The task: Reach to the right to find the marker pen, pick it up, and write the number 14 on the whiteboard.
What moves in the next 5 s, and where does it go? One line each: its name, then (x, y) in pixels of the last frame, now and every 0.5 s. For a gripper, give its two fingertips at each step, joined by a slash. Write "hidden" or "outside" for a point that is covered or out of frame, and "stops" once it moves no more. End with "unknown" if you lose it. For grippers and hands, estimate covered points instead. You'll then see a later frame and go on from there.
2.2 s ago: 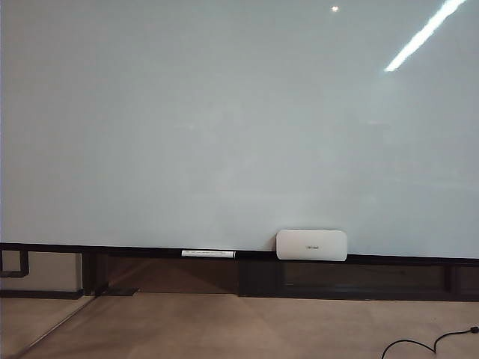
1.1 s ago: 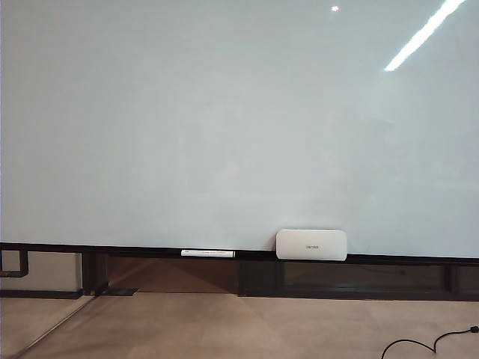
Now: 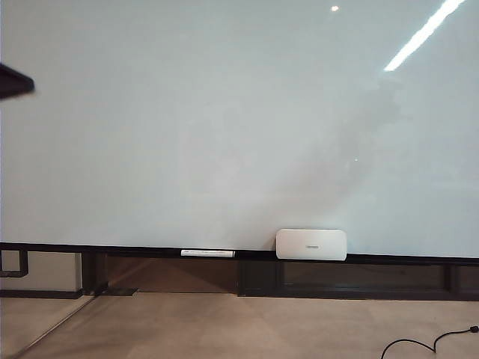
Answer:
robot's left gripper: (47, 97)/(47, 97) (106, 117)/(106, 117) (113, 91)/(113, 91) (174, 67)/(174, 67) (186, 85)/(186, 85) (192, 92)/(192, 92) (198, 109)/(198, 109) (198, 116)/(198, 116) (197, 122)/(197, 122) (198, 131)/(198, 131) (197, 132)/(197, 132)

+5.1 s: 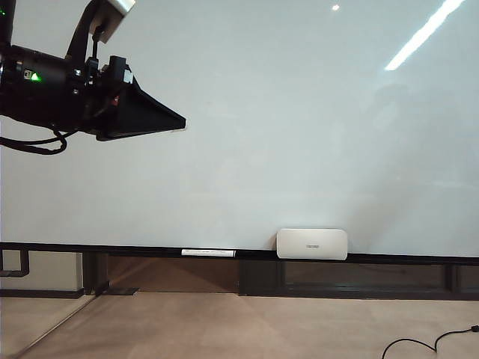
robot's left gripper: (197, 132)/(197, 132) (197, 132)/(197, 132) (197, 132)/(197, 132) (197, 133)/(197, 133) (196, 144)/(196, 144) stops

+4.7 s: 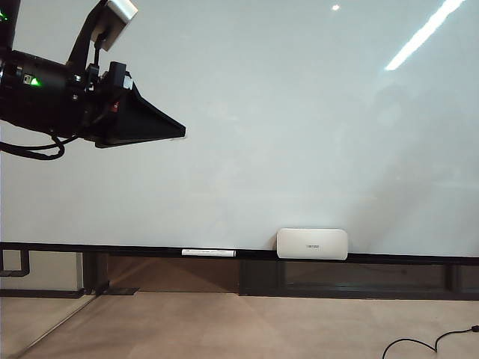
marker pen: hidden hidden hidden hidden (323, 32) (279, 24) (269, 34) (266, 17) (264, 19) (264, 22) (262, 23)
robot's left gripper: (196, 140)/(196, 140) (197, 141)/(197, 141) (199, 104)/(199, 104) (87, 23)/(87, 23) outside outside outside outside outside outside outside
robot's right gripper: outside outside outside outside (378, 41)/(386, 43) (290, 19)/(297, 22) (274, 27)/(282, 30) (272, 13)/(280, 15) (268, 15)/(276, 17) (269, 17)/(277, 19) (267, 20)/(275, 22)

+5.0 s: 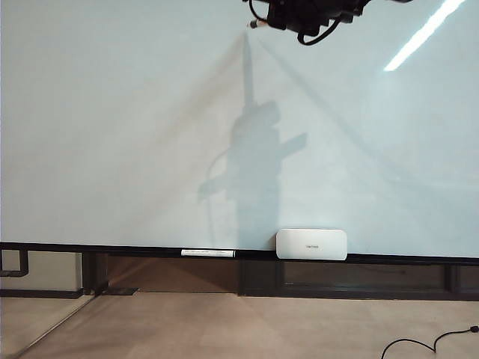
marker pen: (262, 22) (261, 22) (260, 19) (258, 16) (256, 23) (255, 48) (254, 73) (251, 71) (250, 33) (259, 11) (268, 8)
robot's right gripper: (268, 18)/(276, 20) (266, 18)/(274, 20) (267, 16)/(274, 18) (264, 15)/(272, 17) (263, 25)/(271, 26) (262, 63)/(270, 63) (261, 86)/(269, 87) (257, 81)/(265, 81) (251, 29)/(259, 29) (261, 13)/(270, 13) (274, 12)/(283, 11)

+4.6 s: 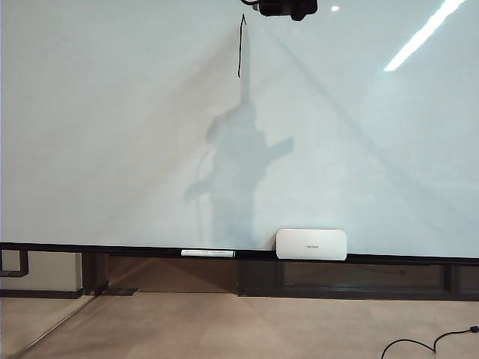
marker pen: (261, 7) (270, 8) (279, 9) (282, 10) (284, 16) (281, 29) (282, 44) (288, 47) (303, 45) (314, 23) (308, 10)
robot's right gripper: (266, 11)/(274, 10) (275, 12)/(284, 11) (282, 11)/(291, 10) (286, 12)/(295, 11) (289, 19)/(297, 18) (288, 32)/(296, 31) (288, 48)/(296, 47) (296, 52)/(304, 51) (310, 58)/(318, 56) (318, 24)/(327, 22) (309, 14)/(318, 13)

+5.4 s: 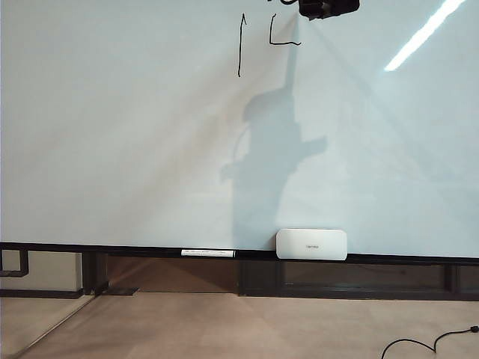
marker pen: (309, 10) (310, 13) (311, 15) (309, 39) (306, 72) (308, 82) hidden hidden hidden hidden hidden
robot's right gripper: (309, 14)/(318, 13) (311, 16)/(320, 15) (315, 18)/(323, 17) (313, 44)/(322, 43) (312, 78)/(320, 76) (311, 95)/(319, 93) (329, 43)/(339, 42) outside outside stops

